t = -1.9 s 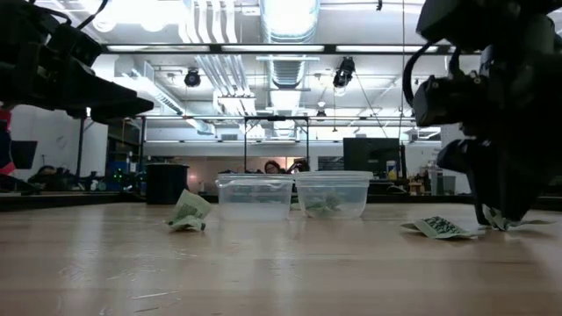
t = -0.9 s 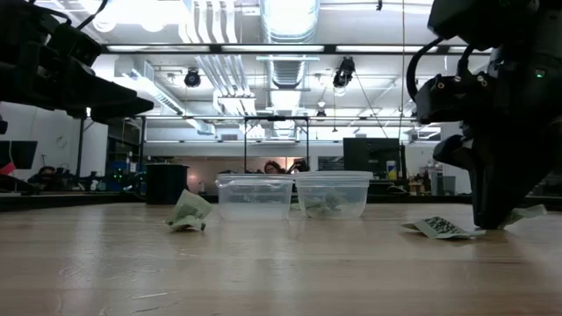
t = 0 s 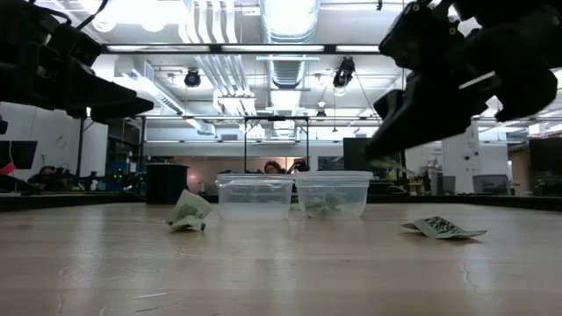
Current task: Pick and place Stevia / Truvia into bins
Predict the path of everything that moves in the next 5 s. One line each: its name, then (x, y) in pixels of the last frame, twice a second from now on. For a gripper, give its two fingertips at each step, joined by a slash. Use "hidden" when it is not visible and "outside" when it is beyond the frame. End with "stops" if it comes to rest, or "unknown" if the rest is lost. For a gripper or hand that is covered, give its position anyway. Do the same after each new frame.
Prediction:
green sweetener packet: (386, 164) (375, 162) (364, 159) (353, 157) (341, 183) (332, 204) stops
robot's right gripper: (365, 158)/(364, 158) (350, 124)/(350, 125) (355, 113)/(355, 113) (329, 144)/(329, 144) (324, 141)/(324, 142) (323, 145)/(326, 146) (322, 144)/(327, 146) (320, 145)/(327, 150) (319, 125)/(317, 136) (375, 148)/(356, 157) (444, 151)/(399, 161)

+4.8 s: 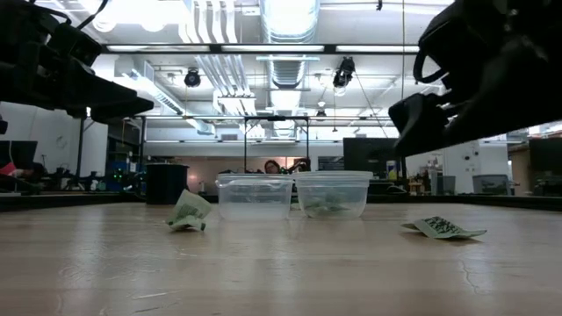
green sweetener packet: (442, 228) (442, 228) (440, 228) (438, 226) (427, 222) (409, 217) (391, 212) (373, 186) (358, 150) (351, 139) (348, 140)
robot's right gripper: (440, 144)/(397, 156) (449, 198)/(403, 200) (459, 241)/(416, 237) (455, 244)/(422, 240) (446, 247)/(445, 247) (431, 236)/(431, 236) (383, 217)/(383, 217) (365, 192)/(365, 192) (356, 144)/(356, 144) (336, 129)/(336, 129) (342, 143)/(342, 143)

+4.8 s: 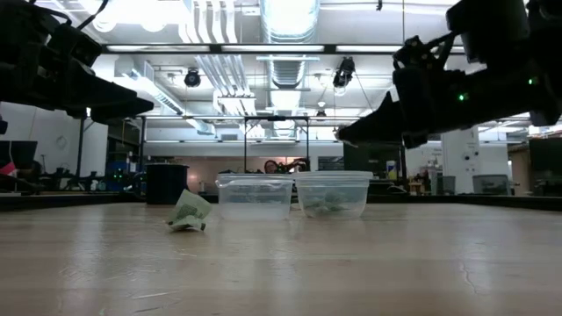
green sweetener packet: (348, 137) (348, 145) (333, 139) (327, 151) (326, 175) (325, 198) (325, 203) stops
robot's right gripper: (341, 138)/(341, 138) (339, 147)/(340, 147) (326, 142)/(326, 142) (322, 149)/(323, 149) (320, 149)/(324, 148) (324, 160)/(327, 157) (291, 118)/(292, 119) (249, 94)/(245, 98) (237, 117)/(230, 122) (230, 138)/(220, 143) (190, 195)/(181, 194)

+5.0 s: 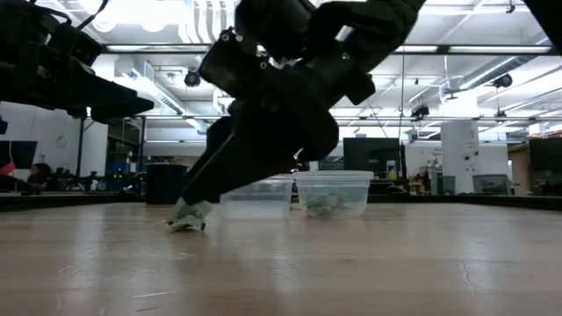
crumpled green sweetener packet: (189, 212) (189, 212) (189, 212) (187, 212) (184, 210) (182, 183) (208, 139) (241, 92) (255, 84) (259, 72) (255, 108)
robot's right gripper: (190, 195)/(181, 194) (184, 230)/(176, 223) (184, 229)/(176, 222) (186, 229)/(179, 224) (183, 224)/(182, 224) (183, 203)/(183, 203) (212, 139)/(212, 139) (241, 91)/(241, 91) (248, 90)/(248, 90) (253, 71)/(254, 71) (248, 114)/(248, 115)

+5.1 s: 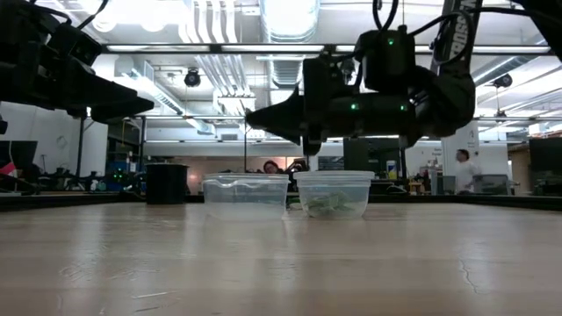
green sweetener packet: (335, 206) (335, 206) (335, 206) (335, 206) (335, 206) (335, 206) (335, 206) (335, 206) (330, 198) (328, 190) (330, 205)
green sweetener packet: (328, 203) (328, 203) (328, 203) (328, 203) (328, 203) (328, 203) (328, 203) (328, 203) (326, 194) (322, 184) (322, 202)
crumpled green sweetener packet: (254, 118) (253, 116) (247, 137) (237, 177) (231, 200) (228, 209) (228, 209) (228, 209) (228, 209) (228, 209) (220, 207)
clear round plastic bin: (334, 194) (334, 194) (334, 194) (334, 194) (334, 194) (334, 194) (334, 194) (334, 194) (333, 183) (328, 176) (329, 191)
robot's right gripper: (248, 121)/(248, 121) (247, 118)/(248, 118) (246, 117)/(246, 118) (241, 118)/(243, 127) (249, 125)/(254, 136) (286, 126)/(290, 130) (303, 150)/(306, 151) (310, 175)/(311, 175) (300, 194)/(301, 193) (291, 209)/(292, 207) (299, 192)/(298, 191)

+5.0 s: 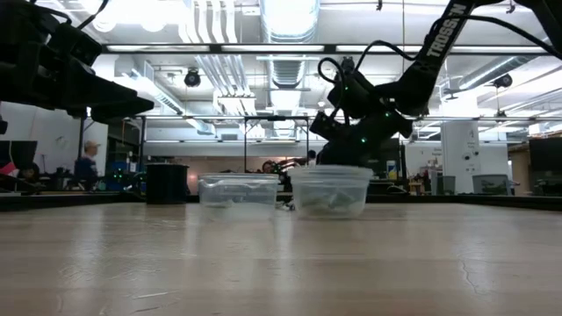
small sweetener packet: (291, 206) (291, 206) (291, 206) (291, 204) (299, 179) (295, 149) (282, 119) (272, 99) (259, 94) (240, 110) (226, 122)
robot's right gripper: (299, 192)/(298, 191) (303, 193)/(300, 191) (294, 206)/(292, 204) (288, 209)/(288, 209) (294, 193)/(294, 193) (295, 152)/(295, 153) (277, 119)/(277, 119) (266, 97)/(266, 98) (256, 98)/(256, 99) (247, 99)/(247, 99) (219, 124)/(218, 124)

